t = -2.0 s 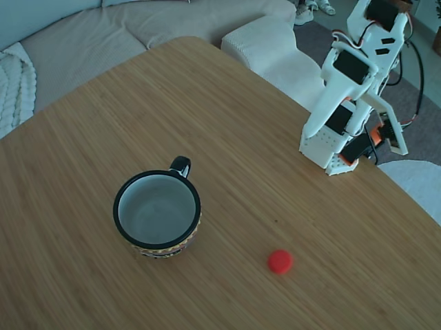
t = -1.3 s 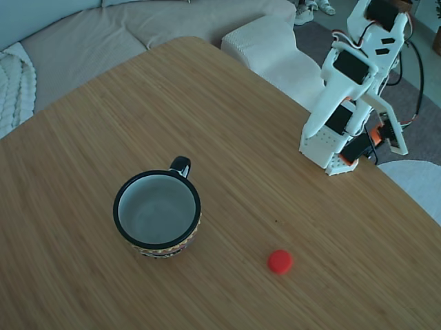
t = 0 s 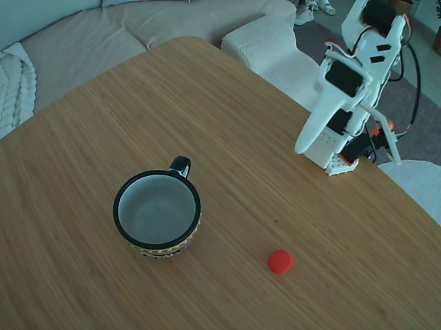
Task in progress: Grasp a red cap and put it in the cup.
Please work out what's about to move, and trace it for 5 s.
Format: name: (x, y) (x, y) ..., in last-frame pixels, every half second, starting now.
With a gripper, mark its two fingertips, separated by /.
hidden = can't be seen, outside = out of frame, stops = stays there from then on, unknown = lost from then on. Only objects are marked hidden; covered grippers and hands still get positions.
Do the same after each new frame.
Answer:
gripper: (300, 151)/(303, 147) (287, 169)/(295, 156) (271, 199)/(285, 176) (265, 228)/(281, 196) (280, 244)/(292, 209) (282, 248)/(292, 212) (278, 251)/(288, 216) (283, 251)/(291, 216) (278, 253)/(287, 218) (274, 252)/(284, 218) (274, 255)/(283, 221)

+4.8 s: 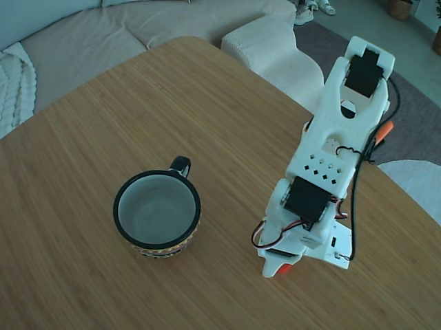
red cap: (280, 261) hidden hidden hidden hidden hidden (270, 199) (256, 176) (238, 144) (215, 156) (188, 180)
gripper: (273, 253)/(283, 220) (276, 259)/(285, 224) (281, 266)/(289, 231) (281, 267)/(285, 250) (273, 264)/(277, 247) (256, 253)/(264, 236) (266, 224)/(273, 208) (245, 161)/(256, 153) (229, 139)/(242, 135) (205, 163)/(220, 157) (177, 184)/(193, 176)

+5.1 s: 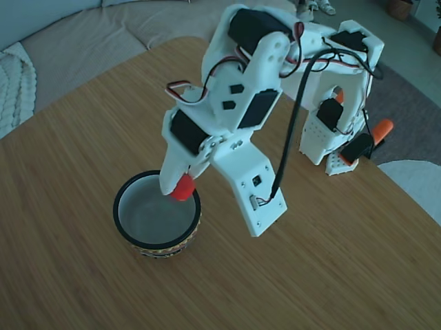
red cap: (181, 186) (172, 201) (165, 216) (164, 224) (166, 215) (166, 222) (165, 224) stops
gripper: (170, 192)/(187, 184) (158, 214)/(174, 205) (156, 220)/(172, 210) (156, 220)/(181, 205) (157, 222)/(185, 205) (178, 215)/(205, 196) (202, 157)/(227, 151) (231, 119)/(247, 125) (249, 117)/(260, 125) (271, 113)/(276, 124) (275, 117)/(279, 128)

